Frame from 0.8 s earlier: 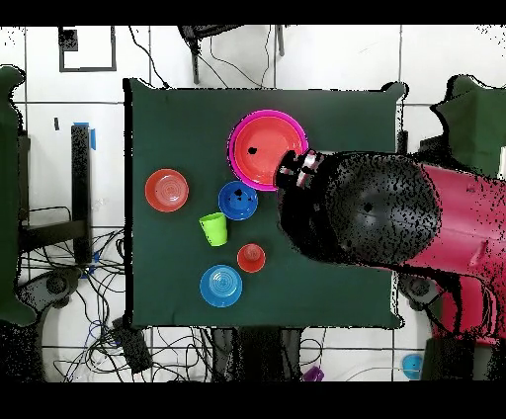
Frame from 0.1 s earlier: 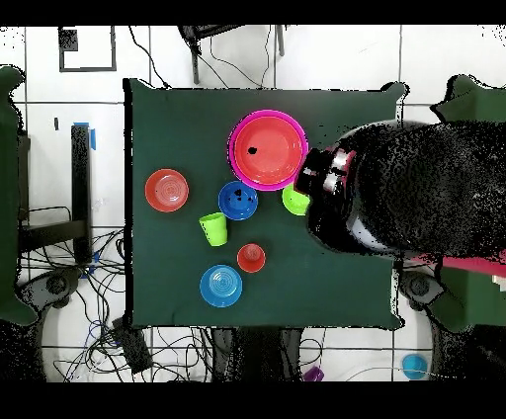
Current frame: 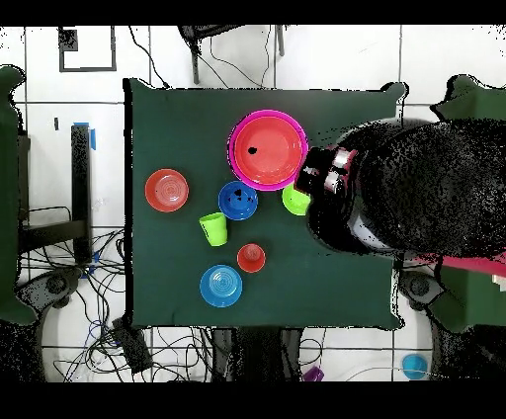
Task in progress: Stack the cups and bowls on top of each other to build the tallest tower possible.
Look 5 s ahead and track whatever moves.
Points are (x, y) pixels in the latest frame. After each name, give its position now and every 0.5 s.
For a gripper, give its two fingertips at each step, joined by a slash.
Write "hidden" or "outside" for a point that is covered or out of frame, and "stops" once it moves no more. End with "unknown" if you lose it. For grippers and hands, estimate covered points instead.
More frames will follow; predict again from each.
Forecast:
gripper: (337, 172)/(363, 183) (337, 162)/(362, 173) (330, 164)/(353, 173) (316, 172)/(337, 179) (312, 172)/(332, 179) (309, 166)/(328, 172) (302, 174)/(320, 179) (293, 177)/(311, 181) (280, 175)/(298, 179) (280, 143)/(297, 148) (287, 113)/(303, 118)

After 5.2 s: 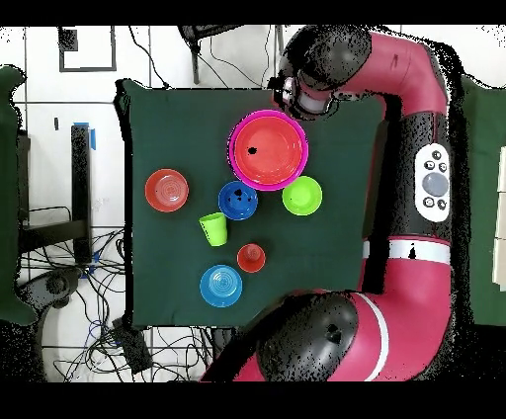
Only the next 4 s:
gripper: (287, 108)/(304, 114) (282, 111)/(299, 117) (255, 145)/(275, 150) (247, 164)/(269, 168) (247, 165)/(269, 170) (252, 181)/(273, 186) (248, 188)/(267, 192) (246, 192)/(264, 195) (241, 202)/(258, 205)

